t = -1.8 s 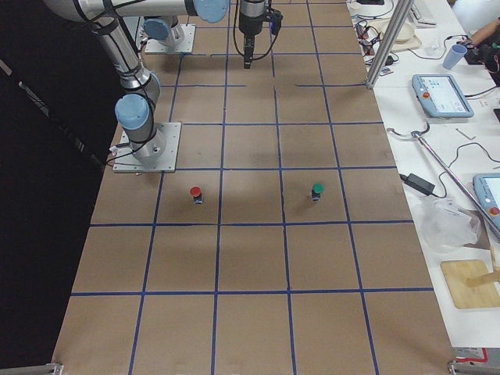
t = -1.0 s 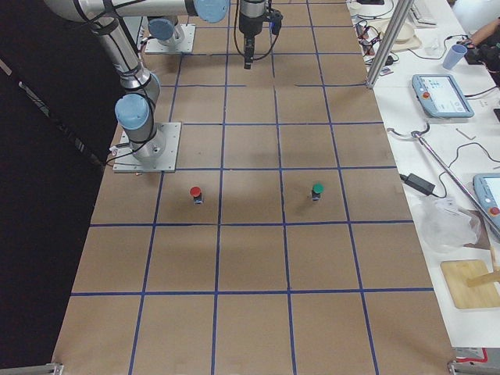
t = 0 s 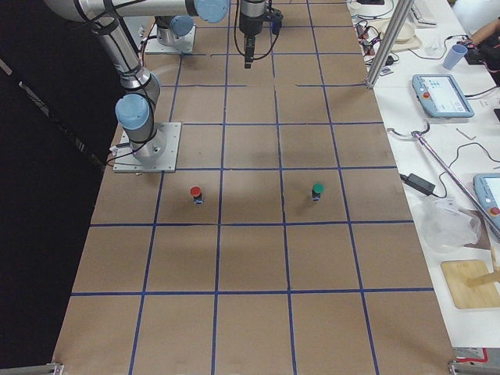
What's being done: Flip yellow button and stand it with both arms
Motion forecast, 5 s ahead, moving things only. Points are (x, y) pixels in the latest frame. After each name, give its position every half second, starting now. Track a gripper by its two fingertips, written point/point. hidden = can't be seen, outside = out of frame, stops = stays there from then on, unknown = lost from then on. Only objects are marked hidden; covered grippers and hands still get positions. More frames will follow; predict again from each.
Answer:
robot's left gripper: outside outside outside outside/(256, 1) outside/(258, 1) outside (267, 1)/(264, 2) (269, 2)/outside outside outside outside
robot's right gripper: (248, 51)/(247, 68) (248, 51)/(247, 68) (248, 51)/(247, 68) (247, 52)/(246, 69) (247, 52)/(246, 68) (249, 50)/(248, 67) (250, 50)/(245, 66) (259, 38)/(245, 52) (269, 24)/(247, 35) (283, 10)/(259, 17) (290, 3)/(265, 5)

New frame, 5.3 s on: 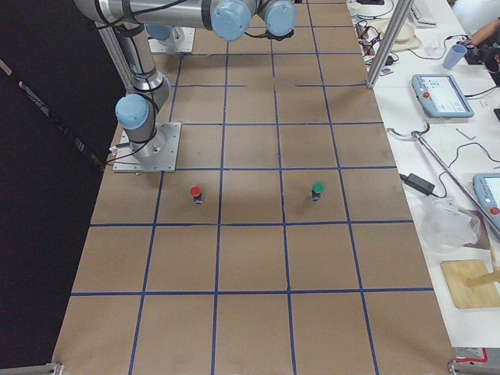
robot's right gripper: outside outside outside outside outside outside outside outside (285, 12)/(274, 16) (263, 58)/(257, 66) (262, 92)/(263, 102)

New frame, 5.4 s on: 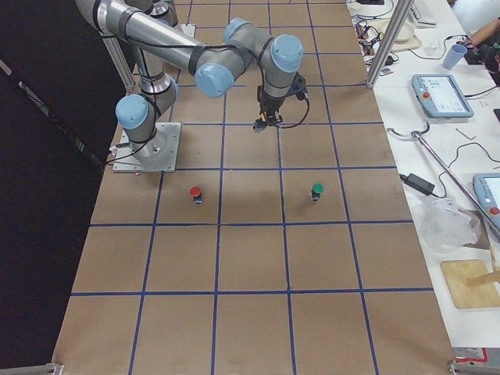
yellow push button: (260, 123) (258, 153) (257, 174) (256, 179) (255, 184) (255, 188) stops
robot's right gripper: (262, 120)/(267, 129) (256, 149)/(266, 155) (253, 174)/(264, 176) (252, 181)/(263, 182) (251, 184)/(261, 185) (250, 186)/(261, 187) (248, 186)/(262, 187) (245, 180)/(268, 185) (249, 157)/(269, 172) (254, 121)/(259, 142) (245, 76)/(240, 94)

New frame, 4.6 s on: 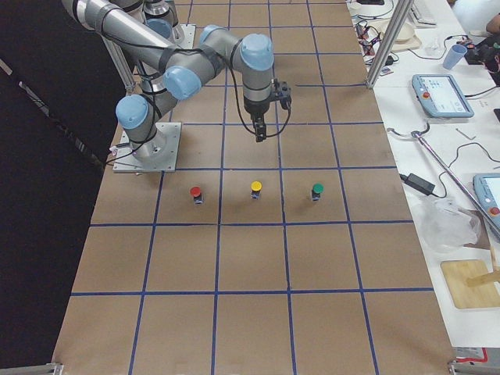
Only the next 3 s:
robot's right gripper: (254, 112)/(257, 133) (244, 71)/(238, 89) (241, 51)/(234, 66) (243, 48)/(238, 64) (246, 54)/(240, 70) stops

